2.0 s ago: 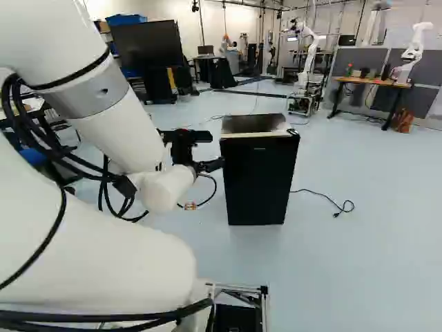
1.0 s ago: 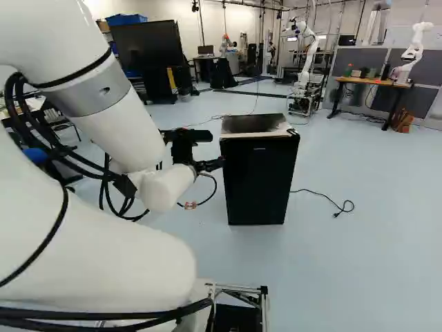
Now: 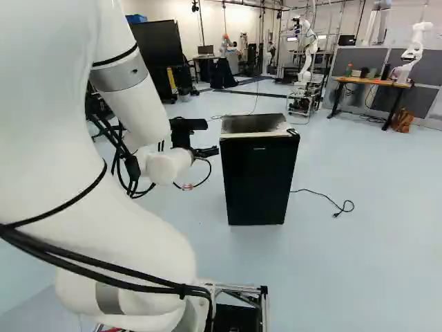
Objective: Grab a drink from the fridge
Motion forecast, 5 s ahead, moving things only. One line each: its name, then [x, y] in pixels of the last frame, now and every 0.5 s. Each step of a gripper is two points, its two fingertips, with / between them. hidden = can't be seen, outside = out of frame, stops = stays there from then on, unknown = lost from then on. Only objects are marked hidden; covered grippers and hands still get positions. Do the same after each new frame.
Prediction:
robot gripper: [218, 149]/[213, 148] [214, 148]/[209, 146] [210, 147]/[206, 146] [210, 150]/[206, 148] [214, 153]/[203, 148] [221, 156]/[200, 145] [226, 157]/[206, 146] [228, 155]/[209, 144] [232, 154]/[212, 142] [235, 153]/[217, 141] [240, 154]/[223, 142]

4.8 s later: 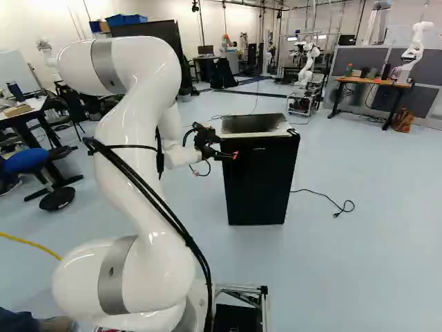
black mini fridge door: [258, 180] [260, 183] [262, 189] [264, 191] [265, 193] [270, 196] [274, 199] [278, 202] [282, 205] [289, 207] [299, 209]
robot gripper: [238, 153]/[220, 141] [244, 156]/[227, 143] [249, 161]/[232, 148] [255, 168]/[237, 153] [260, 175]/[243, 158] [265, 185]/[248, 165] [271, 195]/[253, 173] [281, 204]/[264, 178] [293, 212]/[277, 182] [309, 218]/[294, 186] [326, 225]/[313, 190]

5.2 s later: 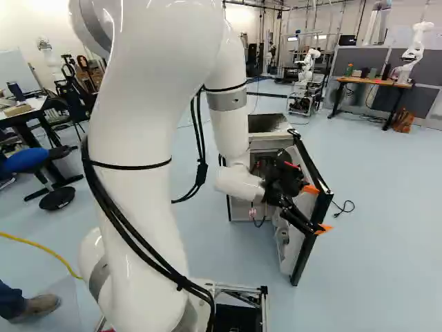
black mini fridge door: [303, 209] [310, 209] [317, 207] stops
robot gripper: [332, 228]/[320, 192] [348, 232]/[337, 194] [359, 232]/[349, 194] [350, 229]/[336, 192] [341, 225]/[322, 190] [329, 219]/[306, 187] [308, 203]/[281, 180] [286, 187]/[257, 173] [274, 177]/[253, 168] [271, 173]/[257, 166] [270, 171]/[256, 165]

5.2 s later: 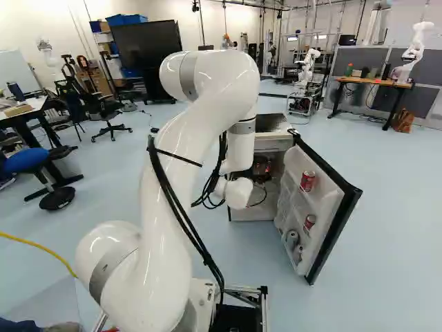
robot gripper: [270, 170]/[256, 165] [271, 170]/[256, 166] [272, 170]/[256, 167] [273, 169]/[257, 167] [275, 168]/[259, 167] [276, 168]/[260, 167] [278, 168]/[261, 168] stops

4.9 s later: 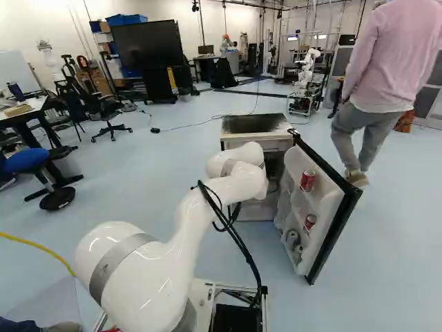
red soda can: hidden hidden hidden hidden [265, 166] [261, 164] [258, 162] [255, 160] [254, 154] [253, 148] [251, 141]
robot gripper: [273, 168]/[264, 167] [274, 167]/[265, 167] [273, 167]/[265, 166] [272, 166]/[263, 165] [269, 166]/[260, 165] [266, 164]/[256, 163] [263, 162]/[252, 162] [260, 160]/[249, 159] [259, 154]/[248, 153] [259, 148]/[247, 147] [258, 141]/[246, 140]

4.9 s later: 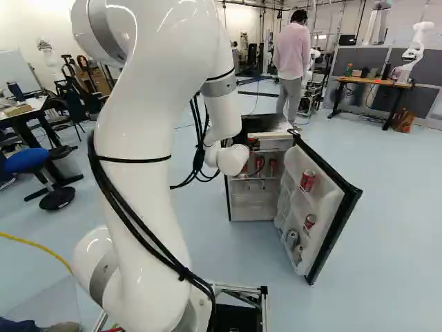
red soda can: [251, 142] [251, 135] [252, 127] [252, 122] [250, 123] [249, 123] [249, 123] [249, 123] hidden hidden hidden
robot gripper: [258, 142]/[246, 142] [258, 135]/[246, 134] [258, 127]/[246, 126] [258, 122]/[246, 122] [258, 123]/[244, 122] [257, 123]/[241, 122] [261, 123]/[238, 121] [263, 120]/[236, 118] [274, 118]/[246, 114] [286, 116]/[260, 110] [298, 115]/[274, 106]

